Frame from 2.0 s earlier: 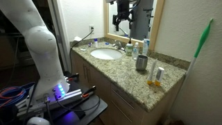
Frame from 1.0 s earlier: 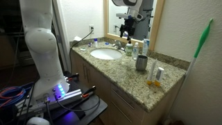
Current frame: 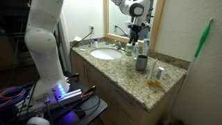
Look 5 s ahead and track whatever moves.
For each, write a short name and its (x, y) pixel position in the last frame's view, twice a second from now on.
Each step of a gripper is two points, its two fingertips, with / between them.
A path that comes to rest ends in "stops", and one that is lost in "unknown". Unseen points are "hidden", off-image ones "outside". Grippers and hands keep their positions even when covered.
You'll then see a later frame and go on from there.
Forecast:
clear plastic bottle: (136, 51) (136, 51) (136, 51) (136, 51) (136, 51) (137, 50) (135, 44) (130, 36) (121, 35) (105, 33) (97, 32)
gripper: (133, 46)/(131, 42) (135, 47)/(134, 43) (137, 48)/(136, 44) (136, 50)/(136, 46) (136, 51)/(136, 48) (136, 50)/(136, 48) (139, 42)/(138, 40) (131, 33)/(128, 31) (123, 33)/(119, 31) (109, 30)/(105, 29) (101, 30)/(97, 29)

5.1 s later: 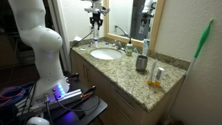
clear plastic bottle: (96, 32) (87, 31) (83, 33) (81, 34) (82, 35) (82, 35) (80, 34) (79, 36) (78, 40) (78, 41) (80, 41)
gripper: (98, 30)/(94, 29) (92, 29)/(87, 28) (85, 33)/(79, 32) (84, 32)/(79, 31) (84, 34)/(79, 34) (84, 32)/(79, 32) (82, 32)/(77, 32) (81, 34)/(77, 34) (82, 39)/(77, 39) (80, 39)/(76, 39) (82, 39)/(77, 39)

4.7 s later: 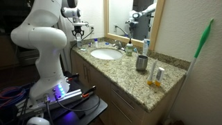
gripper: (81, 39)/(77, 39) (82, 39)/(78, 40) (83, 39)/(78, 39) (83, 39)/(78, 39) (83, 39)/(78, 39) (82, 39)/(78, 40) (83, 39)/(78, 39) (84, 39)/(79, 39) (84, 39)/(79, 39) (83, 37)/(78, 37) (81, 34)/(76, 35)

